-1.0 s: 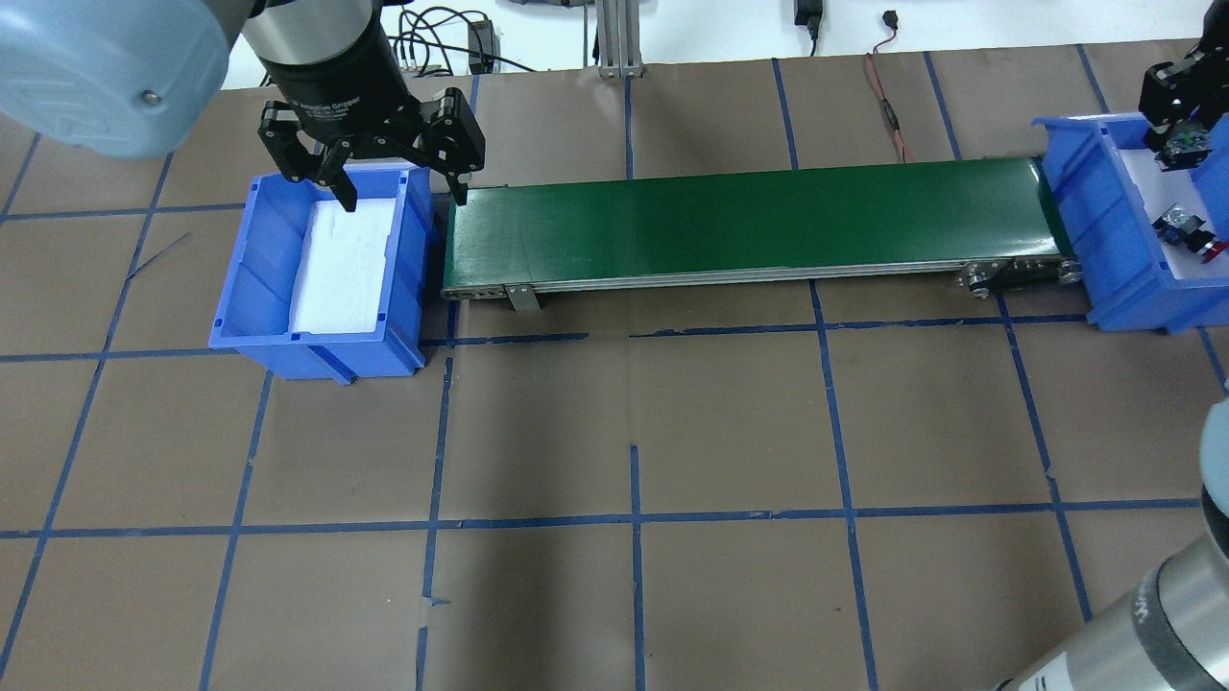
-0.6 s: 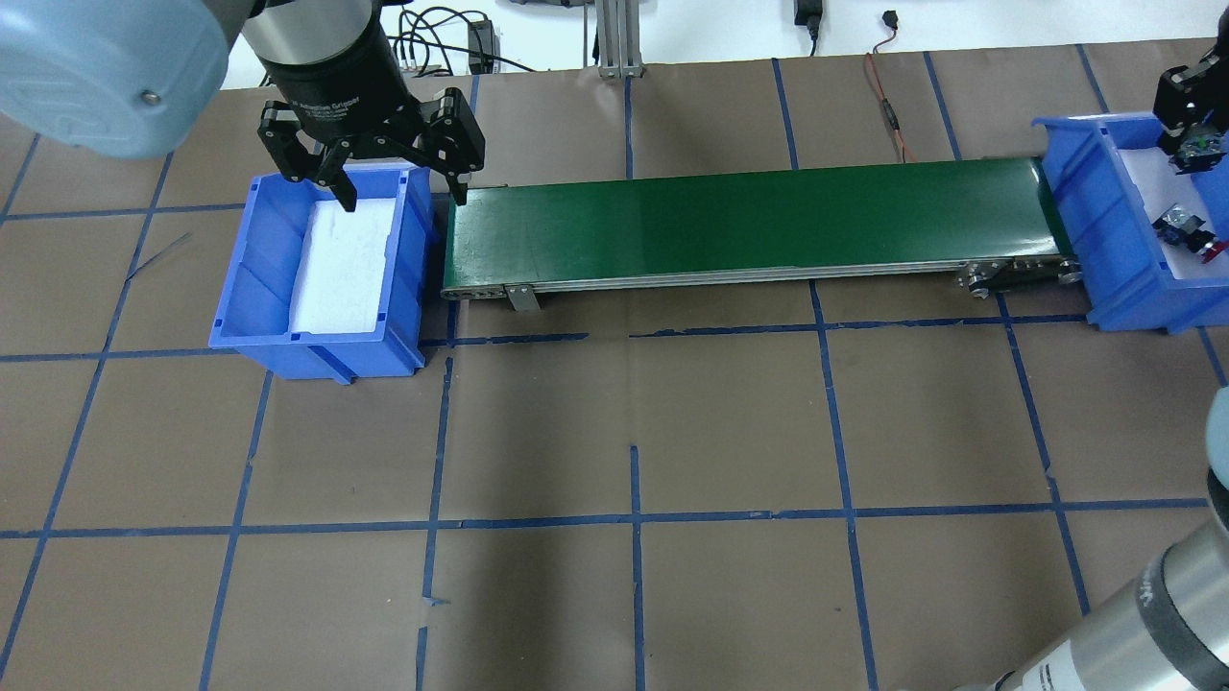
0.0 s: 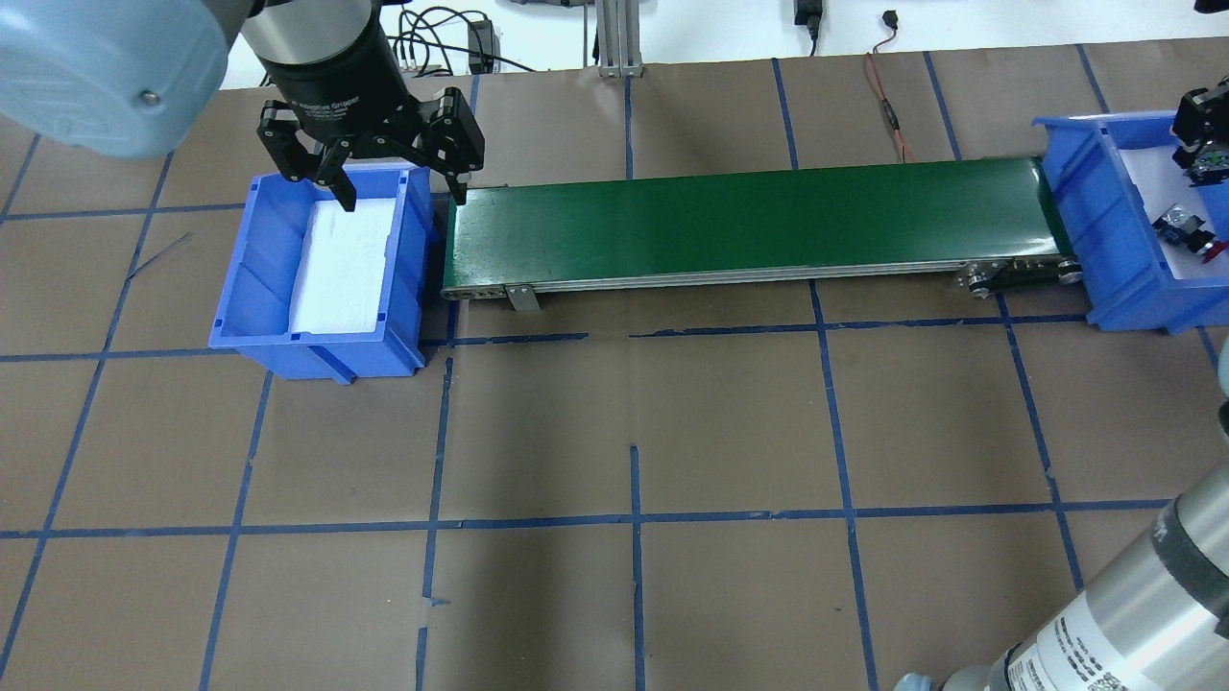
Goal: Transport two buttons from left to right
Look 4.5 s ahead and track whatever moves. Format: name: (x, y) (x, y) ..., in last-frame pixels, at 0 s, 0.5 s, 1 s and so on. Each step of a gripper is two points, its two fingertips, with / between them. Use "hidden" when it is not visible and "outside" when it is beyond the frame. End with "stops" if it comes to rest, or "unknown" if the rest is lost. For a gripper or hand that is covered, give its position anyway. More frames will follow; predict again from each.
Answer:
yellow-capped push button: (1208, 161) (1194, 172) (1168, 178) (1148, 178) stops
robot's right gripper: (1186, 163)/(1219, 155) (1182, 177)/(1212, 171) (1150, 178)/(1177, 173) (1126, 186)/(1151, 181) (1128, 180)/(1176, 172) (1142, 140)/(1208, 127) (1054, 110)/(1126, 94) (914, 97)/(994, 75) (853, 198)/(943, 181) (861, 231)/(955, 215)

